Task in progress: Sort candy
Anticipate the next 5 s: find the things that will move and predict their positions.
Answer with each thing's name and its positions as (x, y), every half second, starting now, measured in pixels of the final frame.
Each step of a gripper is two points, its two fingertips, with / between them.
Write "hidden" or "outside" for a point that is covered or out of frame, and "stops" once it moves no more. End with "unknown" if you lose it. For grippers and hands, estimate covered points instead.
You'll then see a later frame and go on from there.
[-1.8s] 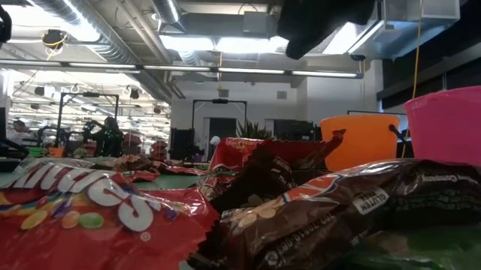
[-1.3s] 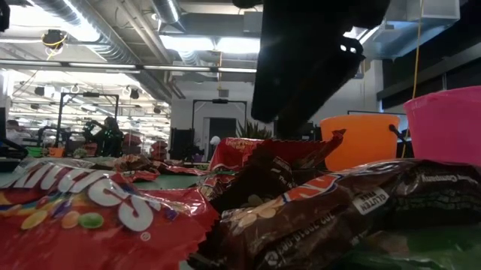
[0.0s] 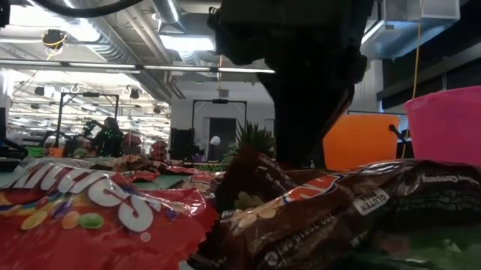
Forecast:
red Skittles packet: (297, 174) (268, 62) (257, 36) (295, 74) (324, 99) hidden hidden hidden hidden hidden hidden
red Skittles packet: hidden (280, 167) (280, 167) (280, 167) (280, 167) (280, 167) (280, 167) (280, 167) (280, 167) (264, 158) (249, 103)
robot's right gripper: (281, 177)/(282, 177) (266, 64)/(266, 64) (226, 36)/(226, 36) (272, 86)/(272, 86) (331, 91)/(331, 91) (329, 90)/(340, 94) (288, 30)/(296, 46) (274, 110)/(288, 120) (261, 153)/(280, 161) (267, 169)/(271, 171) (239, 101)/(240, 101)

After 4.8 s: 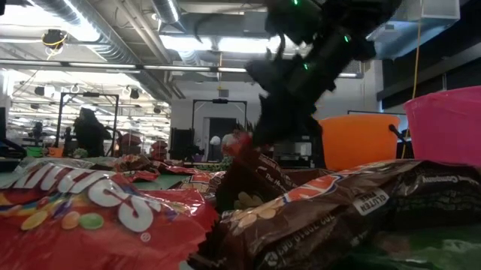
red Skittles packet: (240, 144) (263, 43) (348, 78) hidden hidden hidden hidden hidden hidden hidden hidden
brown PayDay bar: hidden hidden hidden hidden hidden hidden hidden hidden hidden (284, 92) (357, 23)
robot's right gripper: (249, 146)/(251, 147) (269, 45)/(269, 45) (367, 85)/(368, 85) (352, 76)/(368, 82) outside (251, 39)/(262, 63) (236, 103)/(253, 113) (233, 163)/(251, 164) (255, 180)/(262, 179) (258, 93)/(260, 94) (373, 21)/(373, 22)

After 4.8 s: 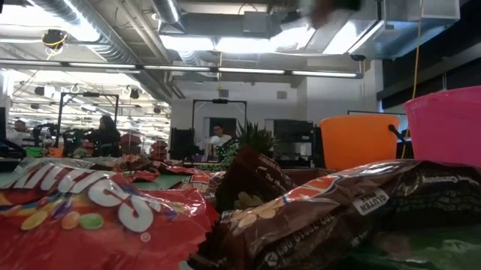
brown PayDay bar: (319, 11) (413, 41) (467, 83) hidden hidden hidden hidden hidden hidden hidden hidden
robot's right gripper: (311, 23)/(311, 24) (417, 34)/(418, 34) (462, 97)/(463, 97) (452, 95)/(456, 97) (426, 81)/(439, 89) outside outside (227, 41)/(235, 62) (291, 116)/(283, 131) (442, 70)/(376, 114) outside/(408, 105)

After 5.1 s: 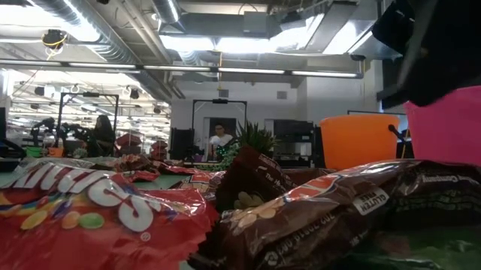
brown PayDay bar: (267, 186) (267, 186) (267, 186) (266, 179) (266, 179) (267, 180) (268, 180) (265, 180) (260, 167) (216, 66) (204, 51)
brown PayDay bar: (338, 210) (338, 210) (338, 210) (298, 213) (291, 210) (289, 209) (288, 209) (282, 208) stops
red Skittles packet: (98, 221) (98, 221) (98, 221) (85, 223) (104, 222) (110, 222) stops
green candy in clear wrapper: (425, 251) (425, 251) (425, 251) (429, 247) (435, 242) (436, 240) (436, 240) (433, 239) stops
robot's left gripper: outside outside outside outside outside outside outside outside outside outside (159, 14)/outside
robot's right gripper: outside/(414, 105) outside/(406, 101) (452, 87)/(375, 117) (353, 186)/(329, 177) (328, 214)/(323, 208) (336, 183)/(335, 182) (328, 176)/(322, 168) (325, 212)/(318, 194) (308, 189)/(308, 188) (258, 78)/(258, 78) (248, 61)/(248, 61)

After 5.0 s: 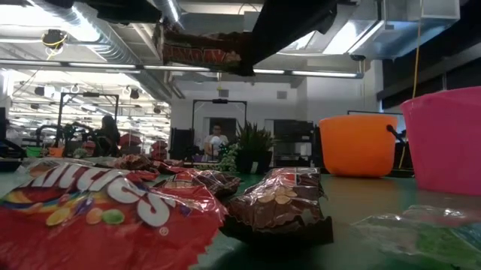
brown PayDay bar: (204, 51) (166, 21) (143, 2) (125, 2) hidden hidden hidden hidden hidden hidden hidden
brown PayDay bar: (279, 206) (279, 206) (279, 206) (279, 206) (279, 206) (279, 206) (279, 206) (279, 206) (279, 206) (277, 204) (301, 199)
robot's left gripper: (159, 14)/outside (164, 11)/outside (161, 10)/outside (142, 9)/(129, 4) outside outside outside outside outside outside outside
robot's right gripper: (248, 61)/(248, 61) (198, 30)/(198, 30) (182, 18)/(182, 18) outside outside outside outside outside/(292, 35) outside/(213, 30) (99, 155)/(149, 162) (169, 227)/(195, 212)

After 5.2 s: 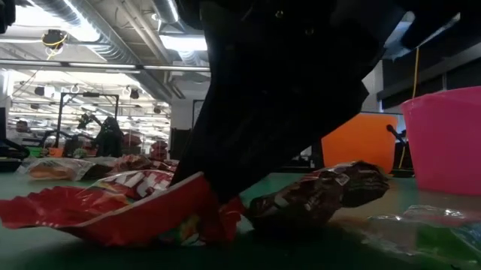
brown PayDay bar: (319, 197) (323, 202) (328, 207) stops
red Skittles packet: (124, 210) hidden hidden (232, 22) (306, 67) (340, 96) hidden hidden hidden hidden hidden
robot's right gripper: (171, 228)/(192, 216) (133, 120)/(139, 124) outside (209, 26)/(209, 26) (300, 68)/(300, 68) (343, 88)/(345, 88) (331, 79)/(341, 84) outside outside outside outside

